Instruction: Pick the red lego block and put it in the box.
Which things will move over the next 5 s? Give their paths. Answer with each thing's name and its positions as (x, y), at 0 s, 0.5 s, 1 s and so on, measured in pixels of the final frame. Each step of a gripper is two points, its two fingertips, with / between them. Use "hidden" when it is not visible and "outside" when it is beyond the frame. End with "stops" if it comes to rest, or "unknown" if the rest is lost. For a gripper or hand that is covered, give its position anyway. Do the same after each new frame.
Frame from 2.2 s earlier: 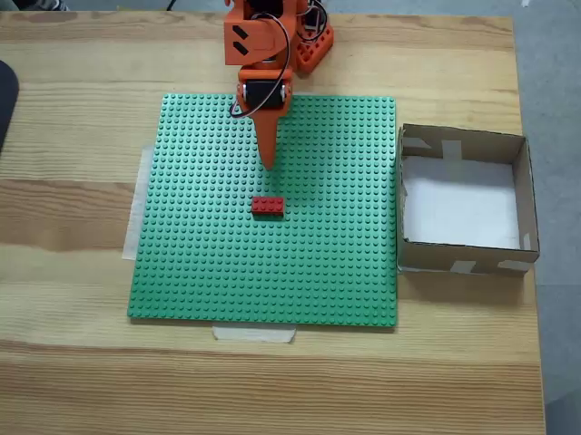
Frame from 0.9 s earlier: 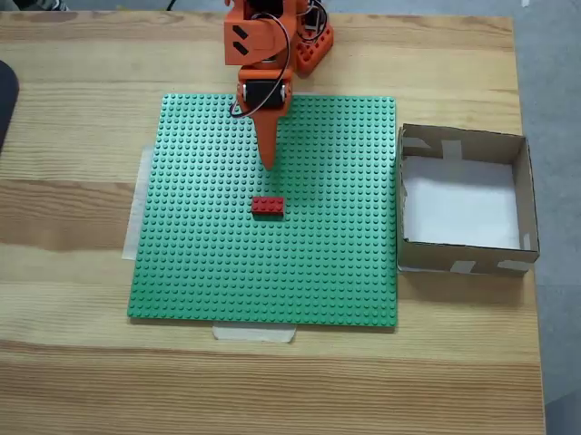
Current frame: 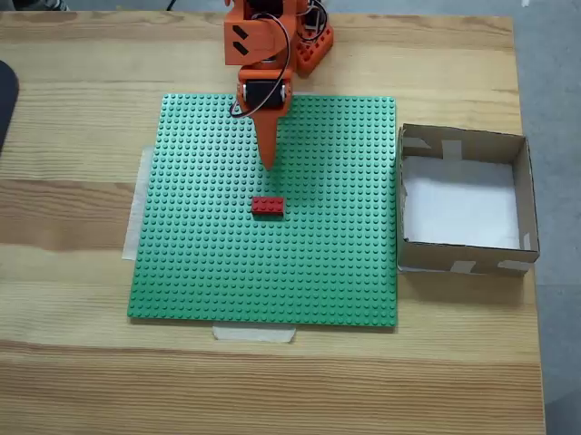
orange gripper: (269, 168)/(269, 164) (269, 168)/(269, 164) (269, 168)/(269, 164) (269, 168)/(269, 164) (268, 168)/(268, 164) (265, 165)/(265, 162) (258, 164)/(259, 160) (250, 171)/(251, 167) (248, 187)/(250, 176) (248, 205)/(251, 183) (249, 227)/(254, 189)

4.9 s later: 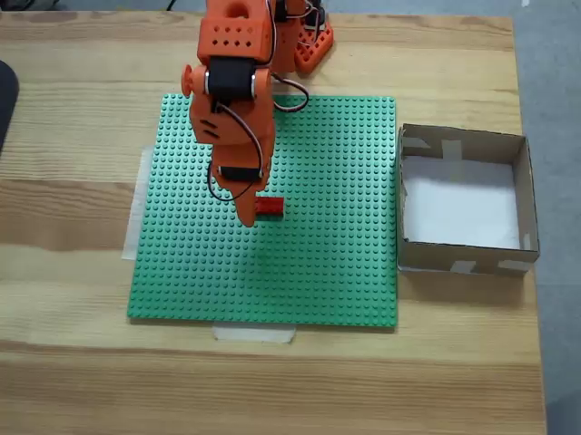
red lego block: (268, 206) (268, 206) (268, 206) (268, 206) (268, 208) (268, 206) (270, 201) (287, 192) (350, 174) (424, 150) (440, 160)
orange gripper: (248, 226)/(252, 188) (254, 230)/(257, 191) (259, 231)/(261, 194) (264, 229)/(265, 198) (264, 226)/(265, 201) (265, 218)/(265, 201) (267, 214)/(267, 196) (286, 204)/(284, 187) (354, 184)/(348, 169) (431, 157)/(422, 145) (449, 167)/(438, 155)

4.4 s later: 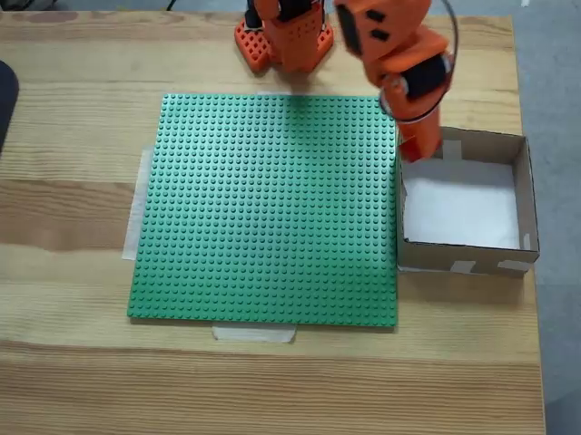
red lego block: (420, 148) (437, 158) (453, 167) (462, 174) (463, 181) (458, 207) (456, 211) stops
orange gripper: (428, 155)/(418, 143) (445, 165)/(435, 153) (463, 175)/(451, 163) (472, 183)/(460, 170) (474, 186)/(461, 172) (476, 191)/(458, 169) (454, 158)/(447, 149) (366, 146)/(362, 141) (288, 153)/(287, 149) (263, 159)/(264, 155) (262, 162)/(263, 158)

